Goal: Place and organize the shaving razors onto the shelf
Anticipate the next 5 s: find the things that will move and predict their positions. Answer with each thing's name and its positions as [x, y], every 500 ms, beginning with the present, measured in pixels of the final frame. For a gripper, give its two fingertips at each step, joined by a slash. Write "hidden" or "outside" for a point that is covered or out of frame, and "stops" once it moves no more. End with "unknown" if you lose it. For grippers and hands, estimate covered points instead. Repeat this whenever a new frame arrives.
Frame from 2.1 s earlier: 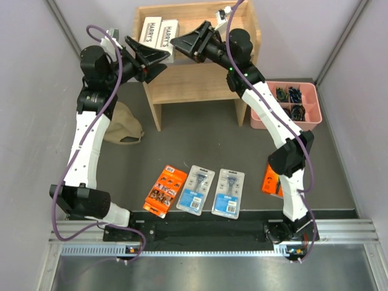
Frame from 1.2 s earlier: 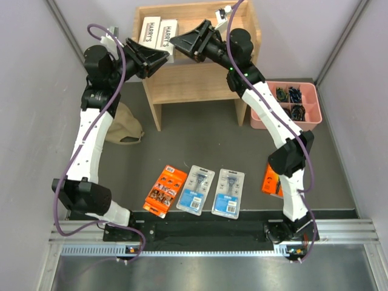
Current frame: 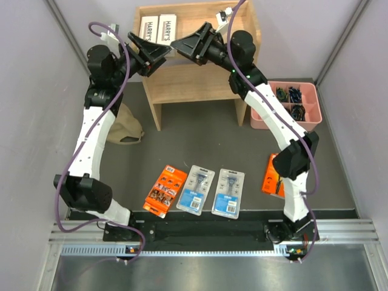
clear and blue razor pack: [196, 190] [196, 190] [196, 190] [196, 190] [196, 190] [196, 190] [196, 190] [196, 190] [196, 190] [201, 175] [200, 157]
robot's left gripper: [164, 58]/[169, 47] [148, 61]/[159, 55] [148, 72]/[161, 67] [161, 95]/[175, 90] [185, 143]/[202, 141] [190, 168]/[206, 169] [191, 177]/[205, 179] [192, 185]/[203, 187] [196, 186]/[199, 186] [198, 174]/[201, 174] [198, 152]/[201, 152]
robot's right gripper: [172, 45]/[178, 51] [180, 60]/[190, 66] [200, 78]/[215, 81] [210, 116]/[227, 118] [220, 145]/[236, 149] [229, 168]/[244, 173] [229, 168]/[244, 174] [229, 170]/[244, 176] [229, 170]/[244, 176] [227, 161]/[242, 165] [224, 154]/[239, 156]

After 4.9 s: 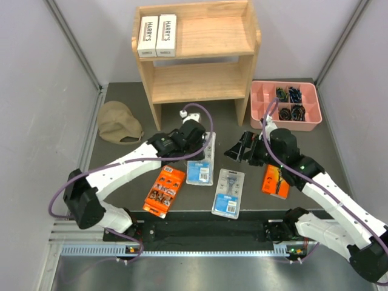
clear and blue razor pack: [201, 158] [198, 147] [199, 146] [202, 144] [204, 142] [206, 142] [207, 144] [208, 145] [208, 144] [201, 132] [197, 81]
robot's left gripper: [199, 154]/[203, 154] [195, 143]/[198, 143] [197, 143]/[199, 142] [196, 142]/[198, 140] [201, 139]/[202, 137] [201, 140]/[202, 138] [196, 146]/[204, 131] [176, 137]/[193, 127] [145, 145]/[166, 136] [143, 148]/[165, 140] [144, 152]/[165, 145]
robot's right gripper: [225, 153]/[240, 156] [204, 168]/[219, 166] [197, 170]/[214, 168] [204, 163]/[219, 162] [205, 160]/[213, 160] [208, 161]/[210, 161] [209, 163]/[211, 163] [210, 163]/[212, 163] [210, 163]/[212, 163] [204, 155]/[206, 154] [200, 112]/[203, 111]

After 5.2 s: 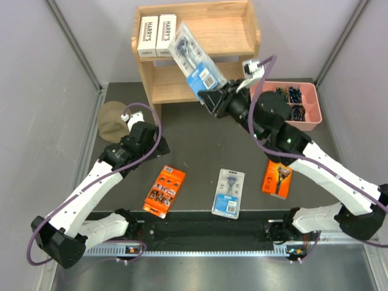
clear and blue razor pack: [196, 63] [191, 40] [190, 30] [193, 29] [196, 29] [193, 30] [192, 33] [192, 37] stops
robot's left gripper: [144, 154]/[165, 147] [143, 156]/[165, 149] [143, 157]/[165, 151] [143, 159]/[164, 152] [142, 158]/[164, 152] [141, 159]/[163, 152] [141, 161]/[162, 154] [141, 161]/[162, 155] [141, 162]/[162, 156] [143, 163]/[164, 157] [150, 161]/[171, 157]
robot's right gripper: [200, 92]/[203, 91] [196, 63]/[199, 62] [194, 55]/[196, 56] [195, 47]/[197, 48] [192, 47]/[193, 49] [186, 42]/[189, 47] [180, 42]/[186, 53] [176, 44]/[183, 56] [174, 42]/[182, 56] [182, 71]/[194, 82] [223, 120]/[240, 125]

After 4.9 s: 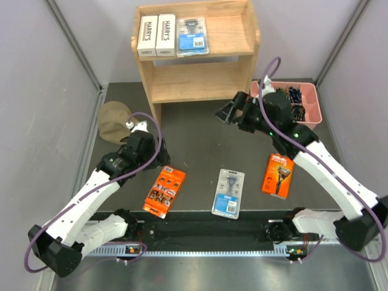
clear and blue razor pack: [229, 193] [229, 193] [229, 193] [229, 193] [229, 193] [228, 192] [223, 185] [213, 163] [196, 156] [198, 152] [200, 152]
robot's left gripper: [147, 162]/[168, 158] [170, 161]/[191, 160] [209, 172]/[227, 176] [221, 184]/[232, 187] [226, 186]/[233, 188] [230, 186]/[231, 186] [226, 179]/[227, 179] [210, 155]/[212, 155] [184, 151]/[185, 150] [191, 150]/[192, 149] [193, 149]/[193, 148]
robot's right gripper: [216, 113]/[233, 120] [241, 144]/[259, 150] [252, 158]/[270, 164] [258, 166]/[276, 173] [259, 167]/[277, 175] [259, 169]/[277, 176] [258, 167]/[277, 174] [250, 159]/[268, 165] [225, 164]/[242, 165] [201, 173]/[218, 169] [204, 169]/[207, 169]

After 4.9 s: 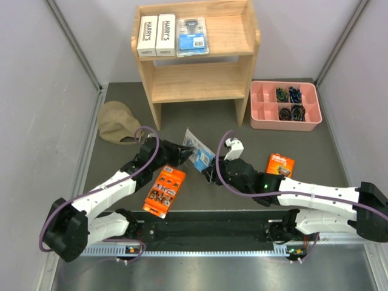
clear and blue razor pack: [200, 152] [201, 152] [204, 153] [205, 153] [204, 149] [203, 134] [203, 90] [206, 36] [208, 24] [219, 20] [223, 22]
robot's left gripper: [193, 150]/[193, 148] [193, 149]/[194, 148] [192, 156]/[197, 139] [166, 145]/[183, 134] [143, 150]/[164, 141] [143, 154]/[164, 146] [144, 157]/[166, 149] [143, 153]/[165, 147] [143, 153]/[166, 148] [146, 154]/[168, 151] [146, 154]/[168, 151]
robot's right gripper: [203, 170]/[211, 169] [204, 169]/[206, 169] [207, 169]/[209, 169] [208, 170]/[210, 170] [208, 169]/[210, 169] [206, 157]/[208, 157] [206, 118]/[208, 118] [208, 64]/[210, 65] [208, 49]/[209, 50] [215, 39]/[217, 40] [219, 41]/[220, 42]

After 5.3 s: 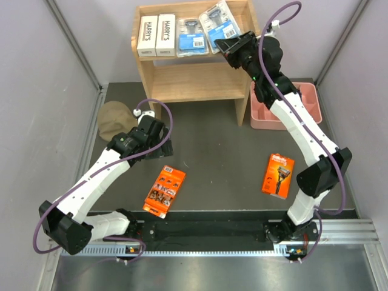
clear and blue razor pack: [221, 26] [220, 27] [223, 28] [225, 31] [224, 35] [224, 37] [223, 36] stops
robot's left gripper: [146, 154]/[168, 151] [145, 155]/[168, 151] [145, 156]/[168, 152] [145, 156]/[167, 153] [145, 157]/[167, 153] [145, 159]/[168, 155] [145, 161]/[167, 157] [145, 161]/[167, 158] [145, 161]/[167, 158] [147, 162]/[169, 160] [149, 173]/[170, 172]
robot's right gripper: [216, 42]/[217, 44] [216, 44]/[217, 45] [219, 44]/[220, 46] [218, 38]/[220, 46] [215, 33]/[220, 49] [211, 45]/[218, 62] [208, 39]/[215, 57] [210, 38]/[216, 56] [211, 59]/[218, 76] [231, 89]/[241, 104] [239, 145]/[252, 156]

